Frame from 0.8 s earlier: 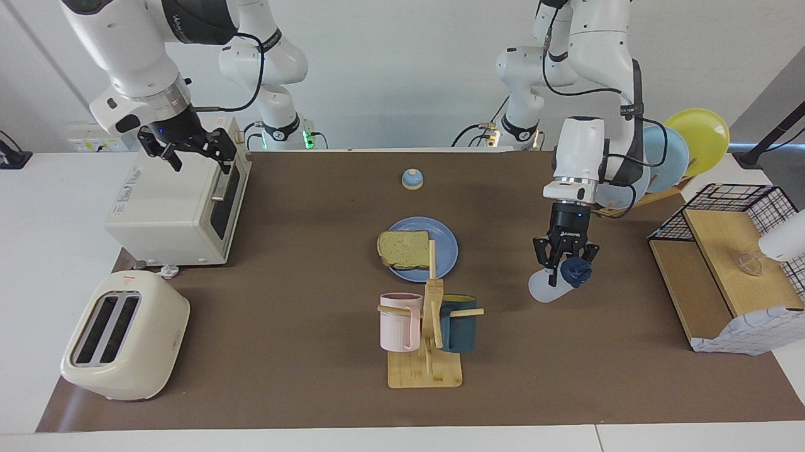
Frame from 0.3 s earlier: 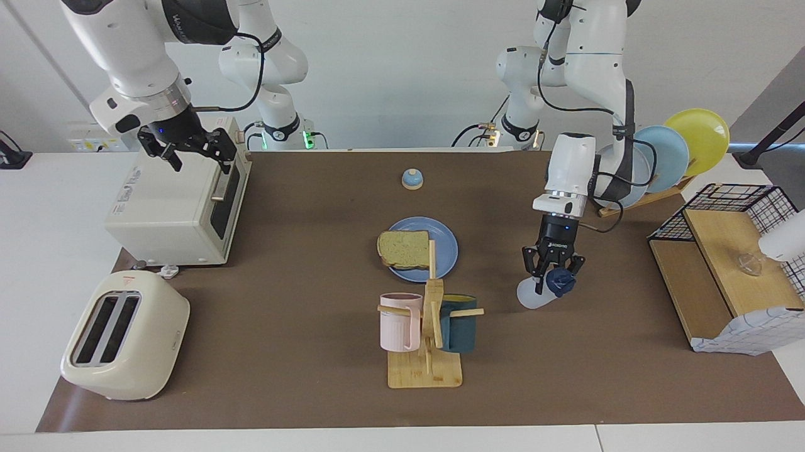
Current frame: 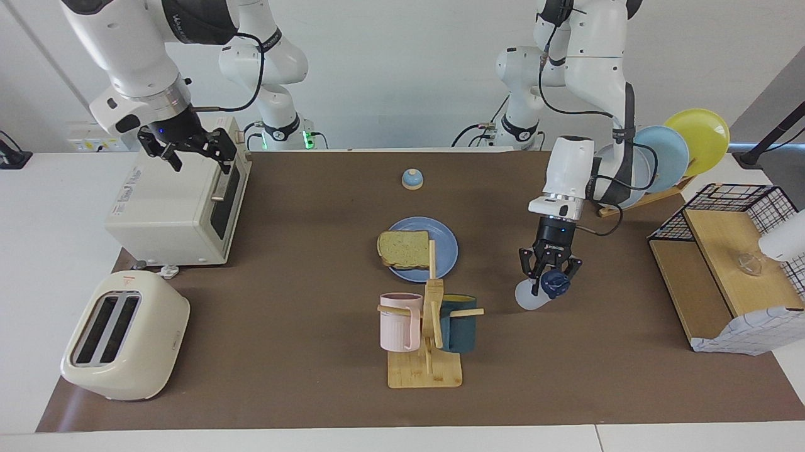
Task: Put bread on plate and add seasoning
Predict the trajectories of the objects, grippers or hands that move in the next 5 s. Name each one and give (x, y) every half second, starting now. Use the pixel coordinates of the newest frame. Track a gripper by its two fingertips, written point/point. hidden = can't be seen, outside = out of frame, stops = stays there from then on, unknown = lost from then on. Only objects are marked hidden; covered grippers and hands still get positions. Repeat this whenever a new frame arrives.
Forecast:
robot's left gripper: (538, 295)/(550, 297) (537, 297)/(549, 299) (536, 296)/(549, 299) (532, 293)/(550, 297) (527, 289)/(556, 294) (532, 287)/(568, 293) (536, 285)/(573, 290) (528, 282)/(564, 288) (523, 273)/(558, 280) (525, 258)/(561, 264) (534, 245)/(572, 248)

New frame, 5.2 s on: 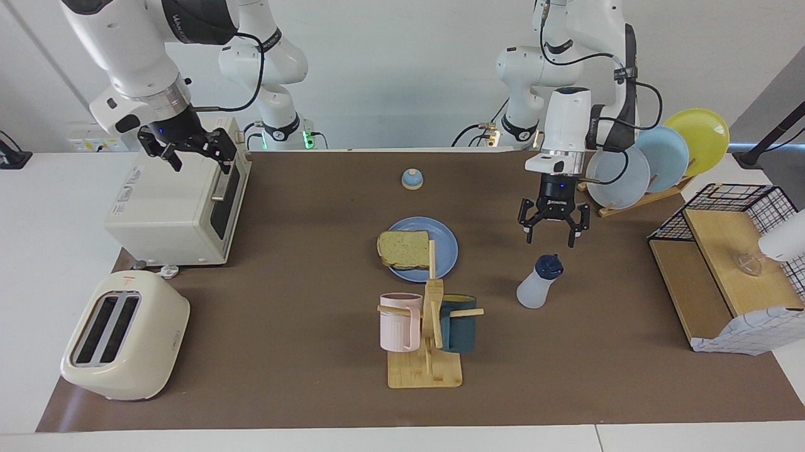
robot's left gripper: (533, 244)/(571, 247) (515, 236)/(554, 239) (496, 225)/(536, 226) (503, 218)/(545, 219) (549, 228)/(591, 226) (587, 224)/(631, 222) (600, 202)/(644, 202) (604, 162)/(646, 163) (603, 125)/(645, 126) (601, 127)/(644, 128) (620, 175)/(663, 174)
robot's right gripper: (181, 169)/(226, 172) (181, 169)/(226, 172) (185, 168)/(230, 170) (244, 192)/(284, 186) (211, 169)/(256, 168) (183, 162)/(228, 164) (176, 174)/(221, 174) (169, 172)/(216, 171) stops

